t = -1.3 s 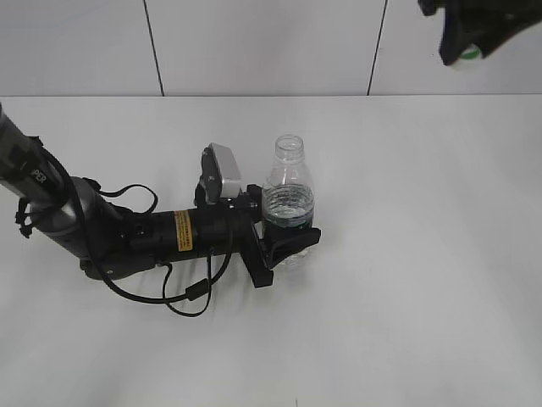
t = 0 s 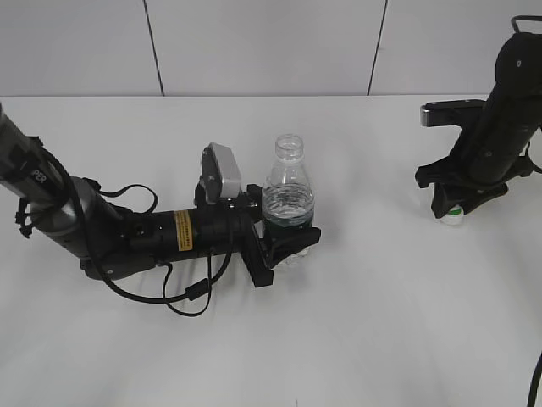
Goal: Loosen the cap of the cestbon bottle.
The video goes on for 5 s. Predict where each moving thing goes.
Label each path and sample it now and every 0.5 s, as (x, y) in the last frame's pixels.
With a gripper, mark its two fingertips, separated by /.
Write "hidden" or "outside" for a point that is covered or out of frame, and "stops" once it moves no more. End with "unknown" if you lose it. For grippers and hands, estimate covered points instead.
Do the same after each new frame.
robot's left gripper: (306, 208)/(316, 231) (306, 208)/(316, 231) (306, 208)/(316, 231) (303, 204)/(318, 232) (310, 158)/(326, 183) (301, 65)/(319, 86) outside (33, 28)/(77, 30) outside/(30, 91) outside outside
robot's right gripper: (439, 213)/(458, 210) (437, 214)/(457, 210) (433, 218)/(464, 213) (434, 221)/(466, 215) (434, 223)/(466, 216) (435, 223)/(466, 217) (438, 211)/(470, 204) (464, 182)/(500, 176) (472, 169)/(510, 164) (469, 170)/(508, 166) (468, 167)/(506, 163)

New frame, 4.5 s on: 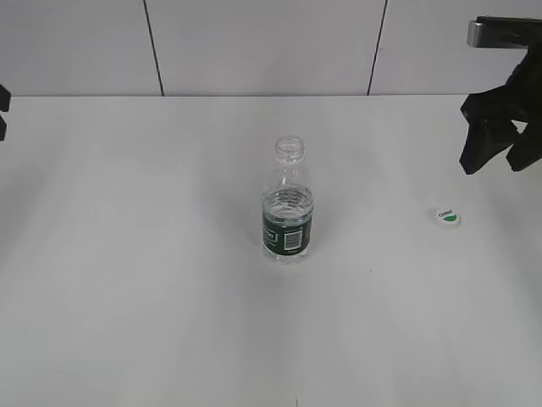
robot's right gripper: (469, 170)/(508, 166) (468, 167)/(506, 163) (473, 157)/(512, 153) (487, 128)/(528, 124) (491, 121)/(533, 117) (507, 111)/outside outside outside outside stops

